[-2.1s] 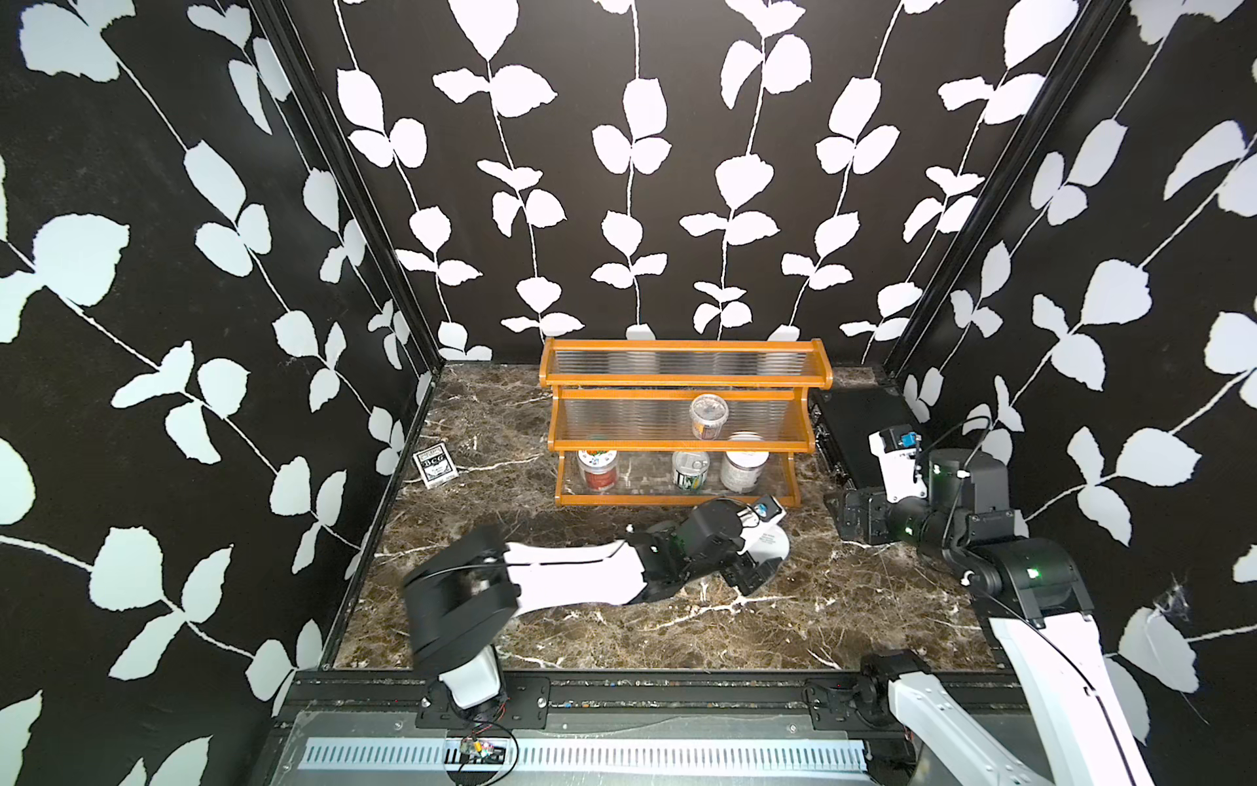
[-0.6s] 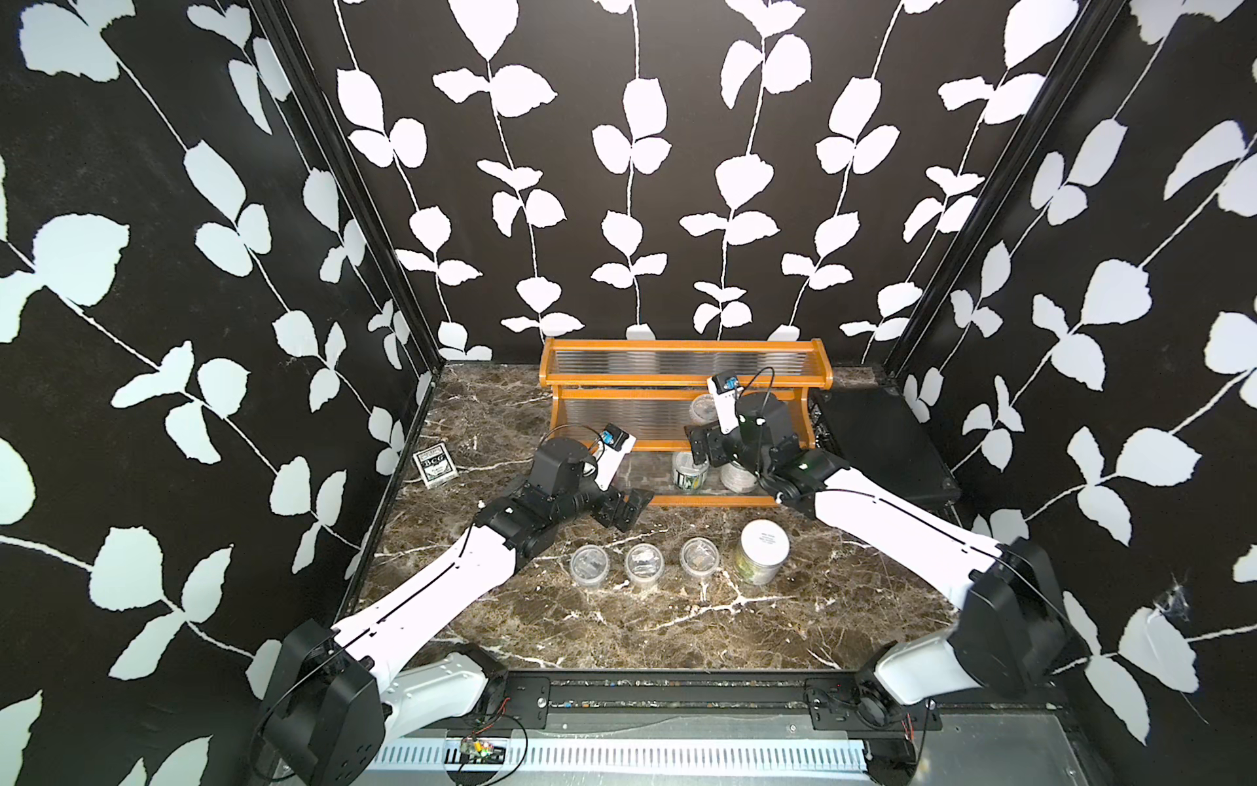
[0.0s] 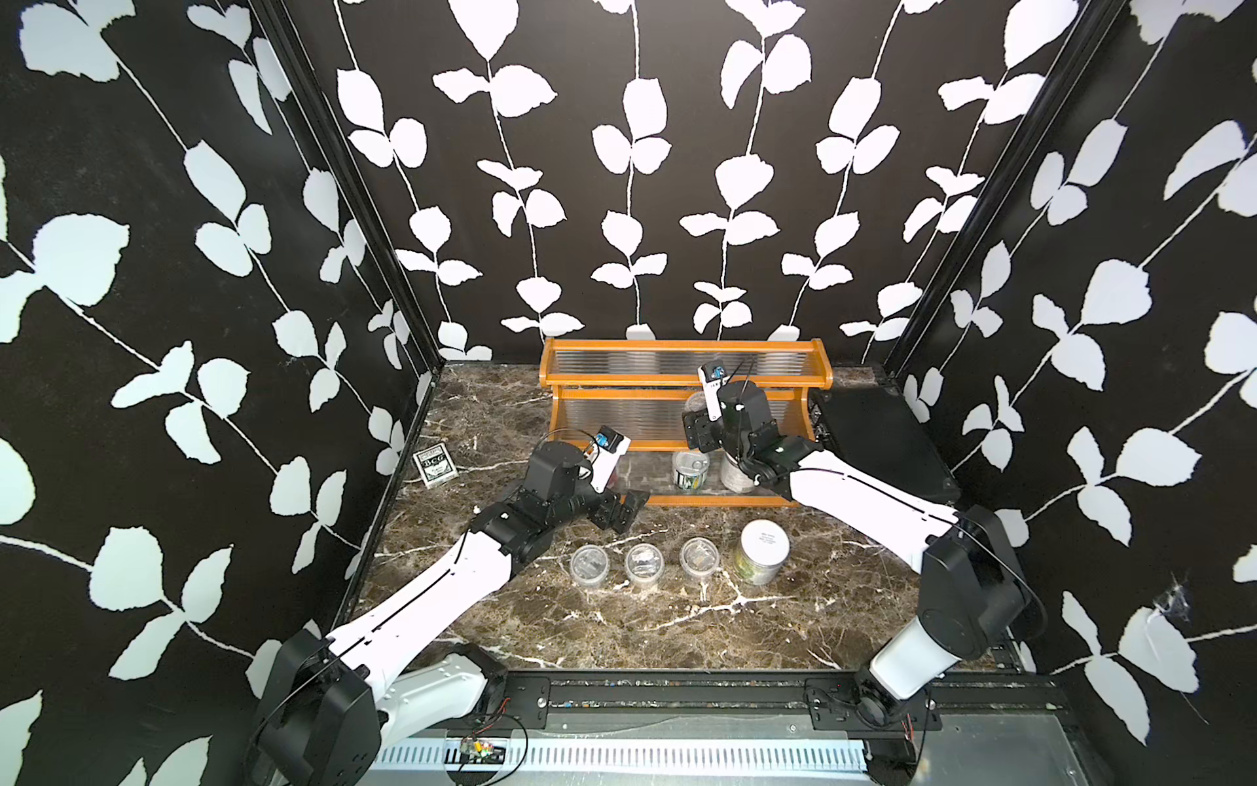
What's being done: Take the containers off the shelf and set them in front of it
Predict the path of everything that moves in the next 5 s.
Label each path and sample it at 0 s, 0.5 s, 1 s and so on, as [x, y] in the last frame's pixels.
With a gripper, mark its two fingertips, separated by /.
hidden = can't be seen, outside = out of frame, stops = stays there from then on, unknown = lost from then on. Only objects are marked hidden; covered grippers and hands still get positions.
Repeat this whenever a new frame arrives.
small clear plastic tub: [701, 413] [703, 411] [695, 444] [682, 500] [629, 591] [597, 631] stops
robot's left gripper: [607, 467]/[647, 495] [603, 470]/[644, 498] [586, 468]/[628, 493] [575, 474]/[616, 498] [562, 493]/[603, 519] [553, 494]/[595, 522] [551, 494]/[594, 523] [549, 494]/[592, 522] [534, 489]/[580, 517] [542, 488]/[590, 506] [568, 471]/[614, 483]
robot's right gripper: [684, 414]/[724, 402] [691, 408]/[724, 399] [689, 409]/[720, 394] [676, 504]/[696, 473] [625, 627]/[625, 583] [599, 659]/[594, 616] [589, 655]/[586, 613] [587, 665]/[583, 609] [618, 598]/[633, 539] [639, 539]/[671, 498] [696, 499]/[736, 466]

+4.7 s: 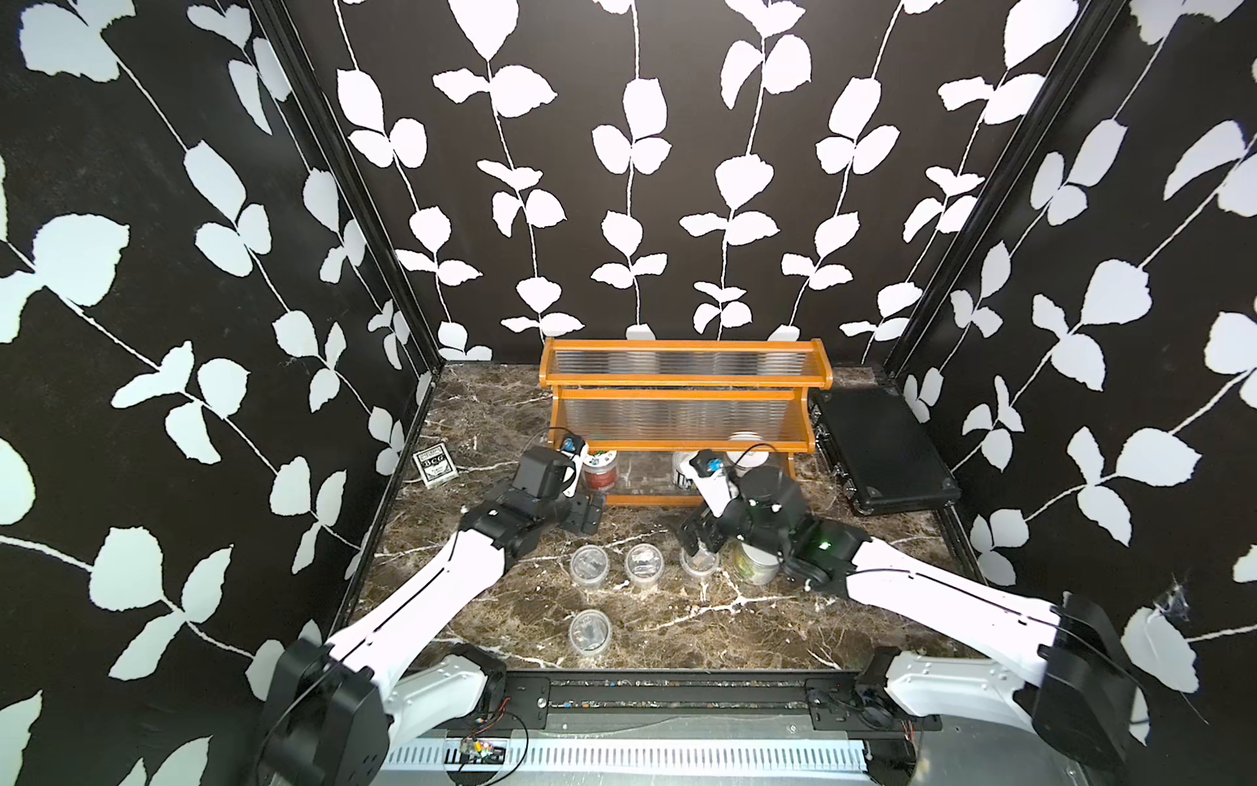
red jar with tomato picture lid: [599, 468] [599, 468] hidden hidden hidden hidden [604, 477] [627, 504] [671, 570] [661, 605] [657, 615]
robot's left gripper: [556, 485]/[603, 501] [571, 468]/[618, 477] [579, 458]/[624, 465] [582, 450]/[624, 456] [587, 451]/[623, 457] [584, 463]/[622, 471] [582, 472]/[620, 485] [615, 486]/[653, 511] [656, 549]/[692, 586] [641, 587]/[673, 624] [637, 602]/[666, 640]
robot's right gripper: [661, 518]/[696, 480] [711, 492]/[753, 463] [725, 484]/[767, 458] [725, 484]/[766, 458] [725, 484]/[766, 458] [725, 485]/[766, 458] [725, 485]/[766, 459] [729, 488]/[770, 461] [742, 485]/[785, 459] stops

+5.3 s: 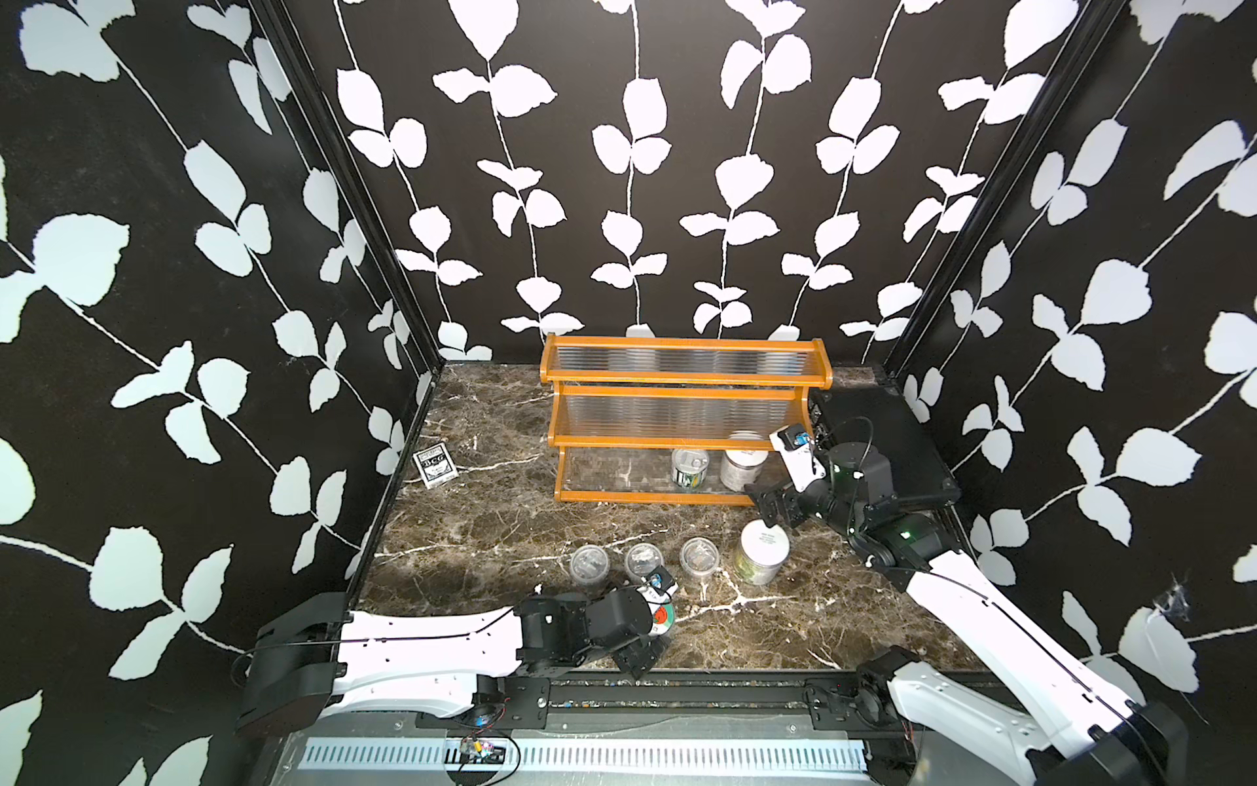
green-labelled can with grey lid: [689, 466] [689, 466] [689, 466] [689, 466] hidden hidden hidden hidden [703, 491] [711, 575] [707, 621]
robot's left gripper: [636, 601]/[667, 641] [633, 596]/[668, 641] [645, 568]/[681, 618] [608, 522]/[649, 557] [600, 522]/[642, 554] [600, 525]/[642, 556] [603, 526]/[645, 556] [605, 528]/[646, 558] [606, 528]/[646, 560] [595, 519]/[637, 548] [596, 514]/[637, 544]
robot's right gripper: [746, 488]/[789, 461] [747, 488]/[789, 461] [736, 494]/[776, 468] [682, 517]/[726, 501] [666, 472]/[712, 467] [666, 459]/[711, 456] [669, 452]/[702, 449] [673, 465]/[707, 458] [680, 479]/[712, 464] [698, 591]/[714, 550] [693, 654]/[701, 608]

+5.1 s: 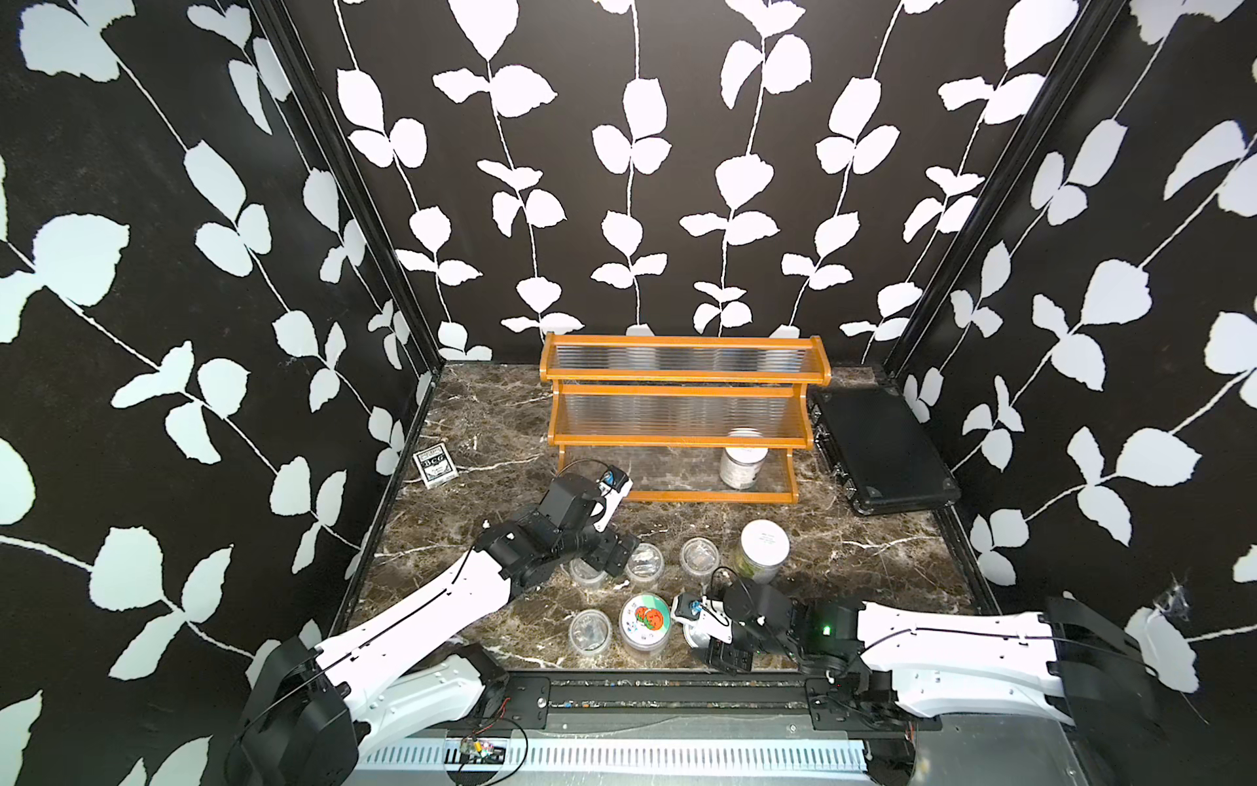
white jar with white lid: [742, 460] [742, 460] [742, 460] [742, 460] [742, 460] [742, 460] [742, 459] [742, 458] [740, 456] [735, 461] [718, 479]
robot's right gripper: [691, 650]/[700, 605] [688, 648]/[699, 597] [693, 648]/[706, 594] [691, 647]/[703, 592] [695, 607]/[719, 556] [742, 501]/[792, 485] [731, 463]/[779, 459] [722, 453]/[767, 451] [722, 446]/[760, 445] [716, 457]/[754, 452] [695, 483]/[728, 464]

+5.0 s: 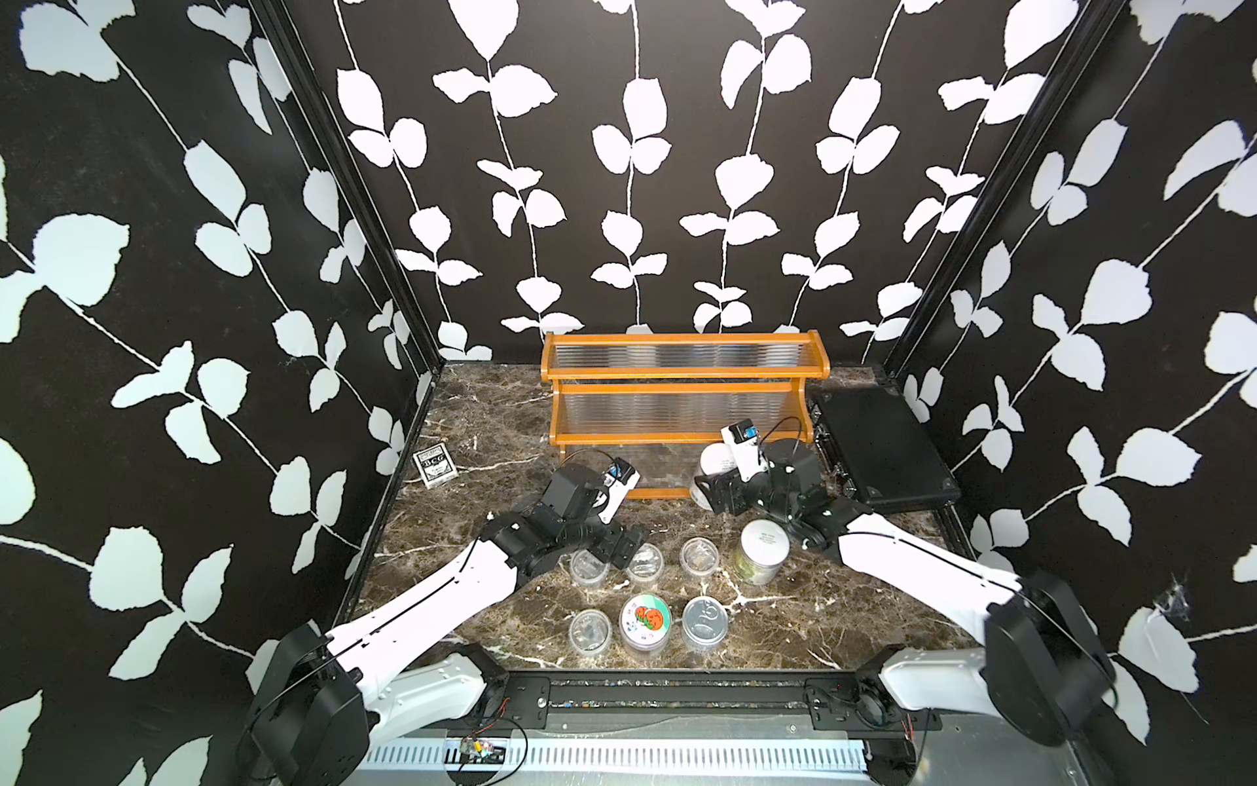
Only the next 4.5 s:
white jar with white lid: [717, 476] [734, 533] [750, 578] [764, 607] [764, 609] stops
robot's left gripper: [606, 506]/[646, 536] [592, 495]/[633, 525] [606, 495]/[645, 526] [635, 519]/[667, 557] [630, 525]/[663, 563] [621, 524]/[655, 561] [607, 516]/[642, 552] [507, 490]/[560, 499] [471, 498]/[522, 497] [472, 473]/[522, 472]
robot's right gripper: [696, 481]/[730, 463] [705, 541]/[734, 504] [742, 605]/[774, 565] [746, 619]/[781, 585] [743, 620]/[780, 591] [744, 622]/[784, 592] [743, 599]/[788, 566] [785, 517]/[841, 505] [810, 490]/[862, 492] [817, 478]/[869, 482]

